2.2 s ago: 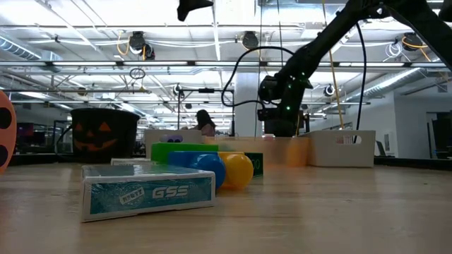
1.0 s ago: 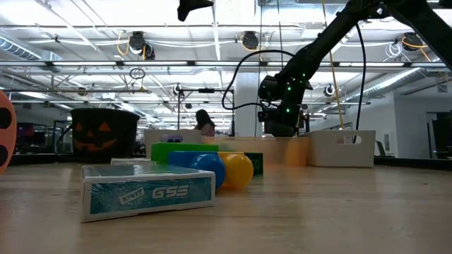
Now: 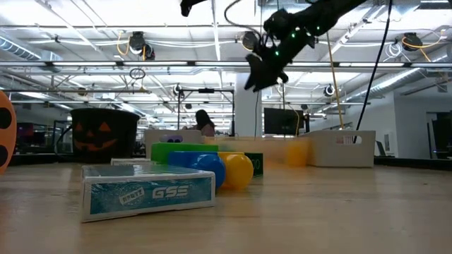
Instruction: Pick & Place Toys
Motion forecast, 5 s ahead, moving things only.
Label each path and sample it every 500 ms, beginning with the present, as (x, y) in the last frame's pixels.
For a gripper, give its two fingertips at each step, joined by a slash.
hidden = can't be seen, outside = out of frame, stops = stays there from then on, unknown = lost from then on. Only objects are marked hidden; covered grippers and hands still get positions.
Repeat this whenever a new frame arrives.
robot's left gripper: outside outside outside outside outside (132, 61)/(148, 35) (135, 83)/(159, 67) (140, 87)/(163, 73) (133, 116)/(172, 101) (126, 129)/(168, 116) (131, 126)/(173, 110)
robot's right gripper: (245, 88)/(253, 91) (234, 45)/(242, 51) outside outside/(282, 2) outside outside outside/(279, 10) outside/(283, 16) (286, 5)/(286, 23) (287, 8)/(288, 26) (286, 10)/(286, 27)

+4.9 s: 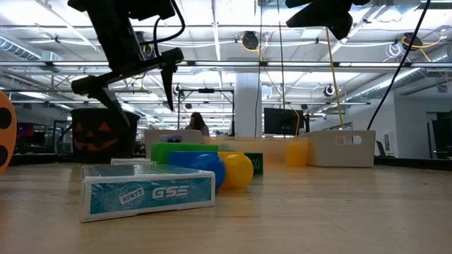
white card box: (133, 164) (133, 164) (133, 164) (136, 164) (137, 164) (136, 164) (133, 164) (132, 164) (129, 164) (143, 132) (169, 79)
robot's left gripper: (131, 126)/(173, 111) (120, 127)/(164, 114) (106, 139)/(153, 132) (114, 169)/(163, 161) (119, 170)/(166, 161) (102, 168)/(152, 166) (94, 167)/(145, 168) (94, 167)/(145, 168) (101, 167)/(141, 168) (107, 166)/(147, 165) (142, 131)/(175, 119)
robot's right gripper: (287, 8)/(288, 26) (266, 35)/(272, 48) (260, 67)/(265, 75) (279, 84)/(279, 91) (284, 88)/(283, 95) (284, 88)/(283, 95) (284, 88)/(283, 95) (284, 88)/(283, 95) (284, 88)/(283, 95) (284, 88)/(283, 94) (283, 85)/(281, 92)

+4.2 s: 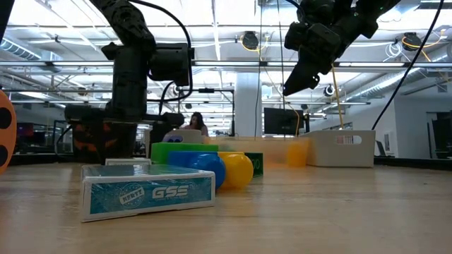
white card box: (128, 164) (153, 111) (179, 58) (204, 4) hidden hidden hidden hidden hidden hidden hidden
robot's left gripper: (98, 167)/(143, 168) (116, 158)/(156, 154) (169, 98)/(194, 78) (204, 11)/outside outside outside outside outside outside outside outside
robot's right gripper: (284, 88)/(283, 95) (284, 88)/(283, 94) (280, 67)/(276, 77) outside outside outside outside outside outside outside outside

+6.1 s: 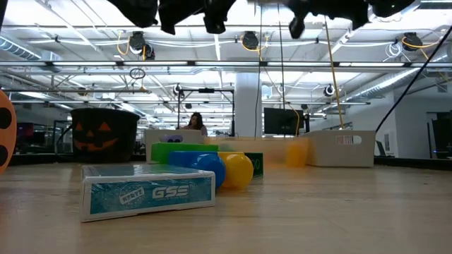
white card box: (267, 0) (282, 42) (290, 61) (297, 74) (306, 93) (315, 111) (323, 125) (328, 133) (330, 137) (332, 140) (332, 141)
robot's left gripper: outside (239, 2)/outside (237, 2)/outside outside (199, 3)/outside (190, 31)/(189, 3) stops
robot's right gripper: outside (285, 39)/(286, 42) (295, 45)/(298, 47) (298, 57)/(301, 58) (309, 88)/(312, 89) (313, 105)/(317, 105) (322, 116)/(326, 115) (324, 132)/(328, 132) stops

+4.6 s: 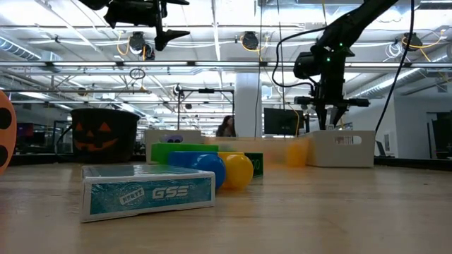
robot's left gripper: (190, 33)/(189, 4) (190, 33)/(189, 4) (190, 33)/(189, 4) (190, 33)/(189, 4) (190, 33)/(189, 4) (190, 33)/(189, 4) (190, 33)/(189, 4) (191, 32)/(191, 4) (209, 21)/outside (212, 2)/outside (192, 64)/(220, 21)
robot's right gripper: (325, 133)/(329, 133) (326, 133)/(330, 133) (325, 132)/(331, 133) (324, 132)/(332, 133) (322, 132)/(331, 133) (321, 125)/(330, 126) (283, 86)/(289, 90) (255, 38)/(259, 45) (234, 15)/(237, 25) (258, 30)/(260, 41) (274, 34)/(273, 47)

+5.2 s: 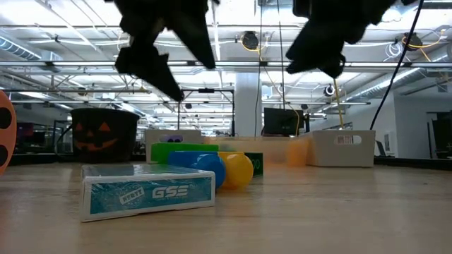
green toy block: (184, 157) (184, 157) (184, 157) (184, 157) (182, 157) (175, 157) (175, 136) (185, 81) hidden hidden hidden
robot's left gripper: (182, 102)/(212, 73) (141, 133)/(163, 121) (153, 136)/(174, 121) (155, 141)/(175, 128) (147, 161)/(168, 154) (150, 170)/(163, 167) (153, 161)/(157, 160) (170, 102)/(173, 99) (199, 8)/(201, 2) outside outside
robot's right gripper: (287, 61)/(288, 73) (325, 76)/(324, 88) (326, 72)/(324, 85) (326, 72)/(325, 85) (326, 72)/(325, 85) (325, 72)/(325, 85) (325, 72)/(324, 85) (317, 58)/(316, 72) outside outside outside

